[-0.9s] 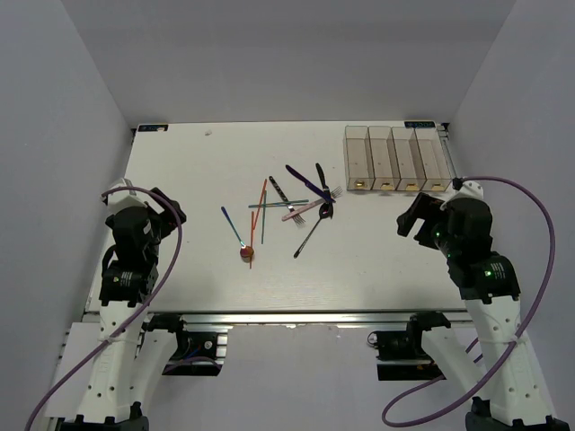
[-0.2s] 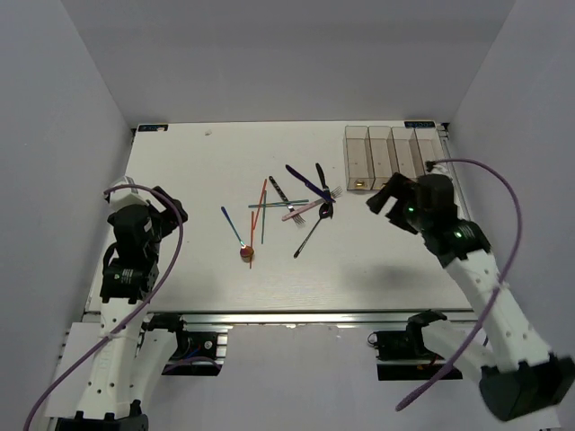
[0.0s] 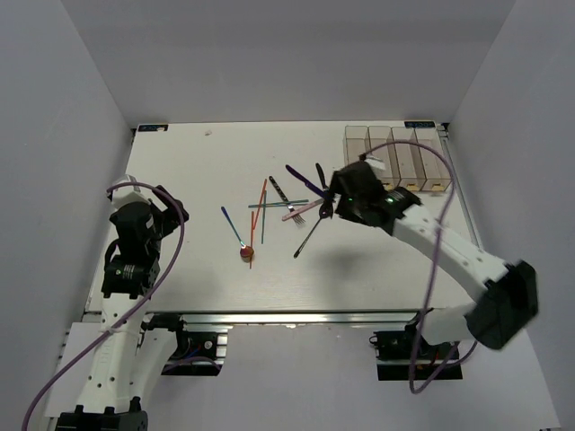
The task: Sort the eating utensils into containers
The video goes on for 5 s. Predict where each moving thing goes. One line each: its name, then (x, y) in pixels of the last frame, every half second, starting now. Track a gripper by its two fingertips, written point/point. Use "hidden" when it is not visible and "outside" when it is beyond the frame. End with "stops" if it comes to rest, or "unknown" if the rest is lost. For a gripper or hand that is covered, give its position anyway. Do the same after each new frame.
black spoon: (314, 230) (314, 230) (314, 230) (314, 230) (318, 230) (341, 203) (373, 157) (360, 159) (360, 157) hidden (360, 156)
robot's left gripper: (151, 218)/(178, 202) (154, 218)/(181, 202) (155, 218)/(182, 202) (156, 217)/(183, 203) (156, 217)/(183, 203) (156, 218)/(183, 203) (158, 217)/(185, 203) (159, 217)/(186, 203) (161, 218)/(189, 204) (161, 222)/(188, 207) (204, 225)/(229, 211)
robot's right gripper: (326, 206)/(353, 214) (309, 225)/(325, 229) (315, 220)/(329, 225) (317, 221)/(320, 222) (325, 228)/(325, 228) (338, 192)/(338, 192) (367, 134)/(367, 134) (355, 142)/(365, 141) (346, 133)/(371, 133) (314, 177)/(339, 173) (338, 189)/(365, 190)

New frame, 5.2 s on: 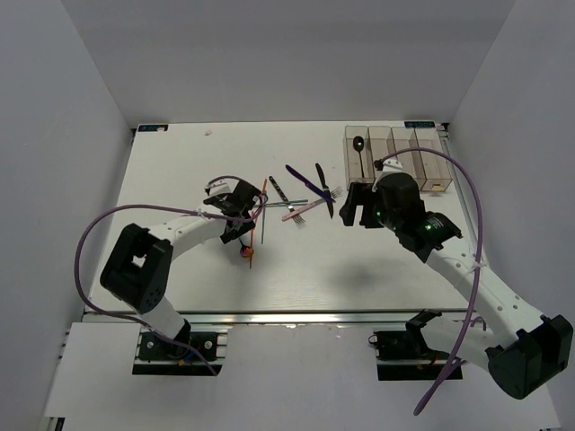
iridescent spoon with blue handle: (238, 234) (238, 234) (238, 234) (235, 235) (232, 232) (247, 221) (271, 219) (283, 211) (344, 145) (358, 147) (353, 164)
robot's left gripper: (229, 236)/(244, 227) (234, 237)/(240, 234) (237, 236)/(237, 236) (237, 236)/(237, 236) (228, 230)/(228, 230) (252, 221)/(252, 221) (271, 224)/(271, 224) (248, 218)/(274, 215) (211, 217)/(241, 217) stops
robot's right gripper: (341, 211)/(368, 211) (339, 213)/(365, 213) (339, 214)/(365, 213) (340, 211)/(366, 210) (334, 211)/(359, 209) (288, 206)/(307, 209) (264, 204)/(275, 206) (283, 190)/(283, 190) (344, 122)/(344, 122) (357, 127)/(357, 127) (346, 129)/(370, 129)

